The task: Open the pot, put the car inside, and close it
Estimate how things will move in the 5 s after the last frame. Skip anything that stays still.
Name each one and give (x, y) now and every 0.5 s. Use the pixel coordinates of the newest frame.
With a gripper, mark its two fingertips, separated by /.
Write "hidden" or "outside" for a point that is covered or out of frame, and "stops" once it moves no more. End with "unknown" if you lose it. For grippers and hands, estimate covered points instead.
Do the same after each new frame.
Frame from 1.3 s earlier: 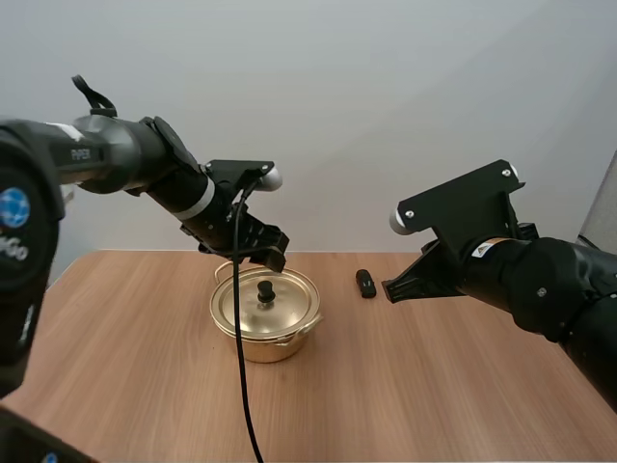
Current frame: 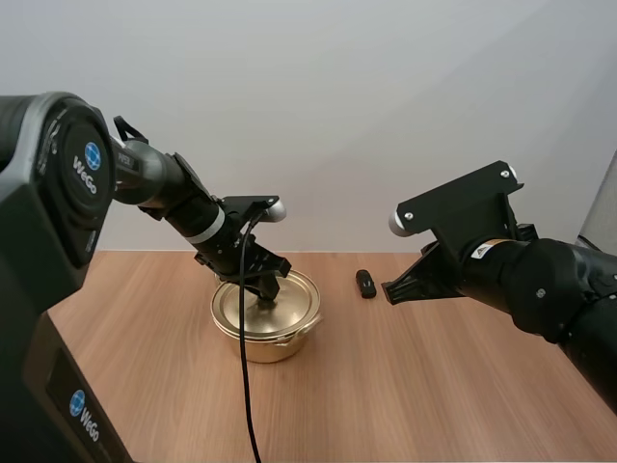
gold pot lid with black knob: (266, 303) (263, 146) (213, 27) (210, 28) (217, 33) (219, 34) (228, 49) (246, 135) (255, 238) (261, 289) (266, 300)
small black toy car: (365, 284) (365, 284) (365, 284) (365, 284) (365, 285) (338, 240) (284, 291) (254, 322) (253, 322) (253, 321) hidden
left gripper: (273, 296)/(258, 292) (268, 151)/(254, 148) (225, 26)/(209, 24) (222, 27)/(206, 25) (228, 32)/(212, 30) (229, 34)/(214, 32) (237, 51)/(222, 48) (253, 133)/(237, 130) (262, 232)/(247, 228) (269, 283)/(255, 280) (273, 297)/(258, 293)
right gripper: (389, 288)/(465, 247) (372, 254)/(425, 234) (350, 212)/(375, 220) (347, 284)/(377, 282) (354, 287)/(373, 280) (327, 241)/(345, 236) (297, 252)/(322, 244) (326, 242)/(357, 236) (379, 225)/(401, 232) (400, 218)/(415, 232) (401, 216)/(415, 230)

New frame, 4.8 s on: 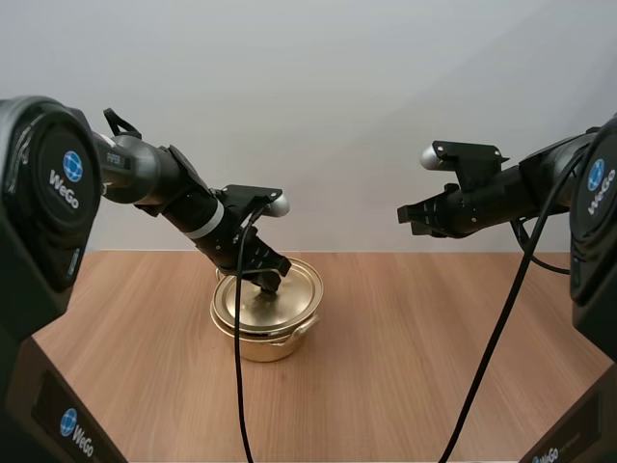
left gripper: (275, 290)/(260, 287) (270, 308)/(255, 303) (248, 218)/(211, 217) (211, 210)/(125, 205) (205, 244)/(77, 237) (203, 282)/(78, 283) (201, 319)/(79, 329) (210, 347)/(91, 354) (217, 349)/(101, 353) stops
right gripper: (401, 216)/(415, 230) (401, 216)/(415, 230) (387, 231)/(399, 230) (363, 271)/(370, 252) (356, 317)/(375, 290) (368, 343)/(419, 314) (380, 369)/(463, 339) (391, 379)/(496, 359) (394, 373)/(503, 365) stops

